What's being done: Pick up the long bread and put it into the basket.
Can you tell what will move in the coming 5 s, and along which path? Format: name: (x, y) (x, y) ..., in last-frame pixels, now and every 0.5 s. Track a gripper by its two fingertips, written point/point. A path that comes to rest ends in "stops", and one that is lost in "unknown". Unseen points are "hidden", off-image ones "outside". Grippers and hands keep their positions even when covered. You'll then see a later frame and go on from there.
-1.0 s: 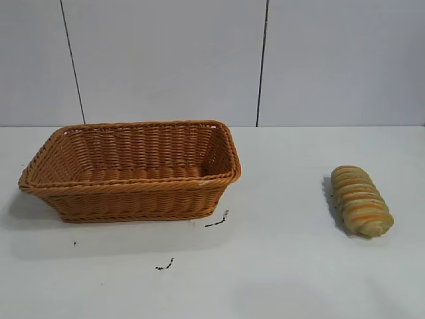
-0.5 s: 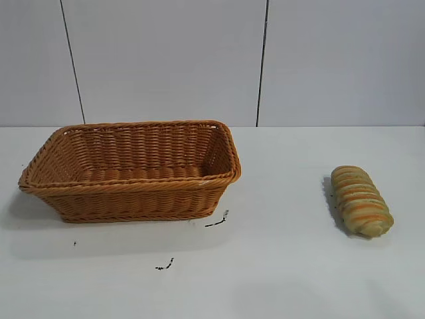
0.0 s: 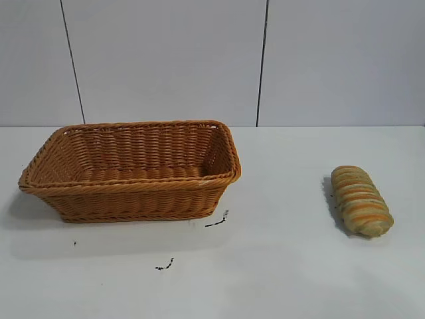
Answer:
long striped bread: (361, 201) (361, 201) (361, 201) (361, 201) (361, 201) (361, 201) (367, 200) (360, 110) (262, 64) (151, 91) (121, 130)
black robot gripper: outside outside outside (324, 170)/(387, 170) (331, 177)/(394, 179) (330, 202)/(391, 205) (349, 203)/(378, 195) (344, 115)/(370, 106) (249, 69)/(273, 60) (138, 103)/(153, 100) (112, 143)/(124, 140)

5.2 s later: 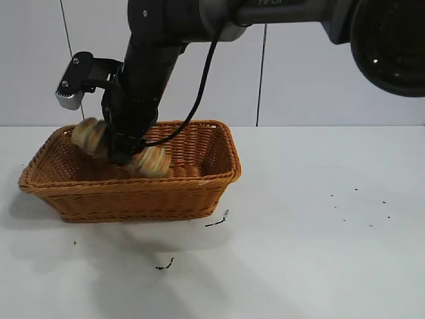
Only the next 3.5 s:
long striped bread: (122, 149) (112, 173) (110, 178) stops
black robot gripper: (116, 163)/(127, 158) (102, 144)/(116, 134) (157, 89)/(200, 83) (273, 66)/(325, 70) (328, 68)/(378, 73) (364, 73)/(411, 77) outside outside

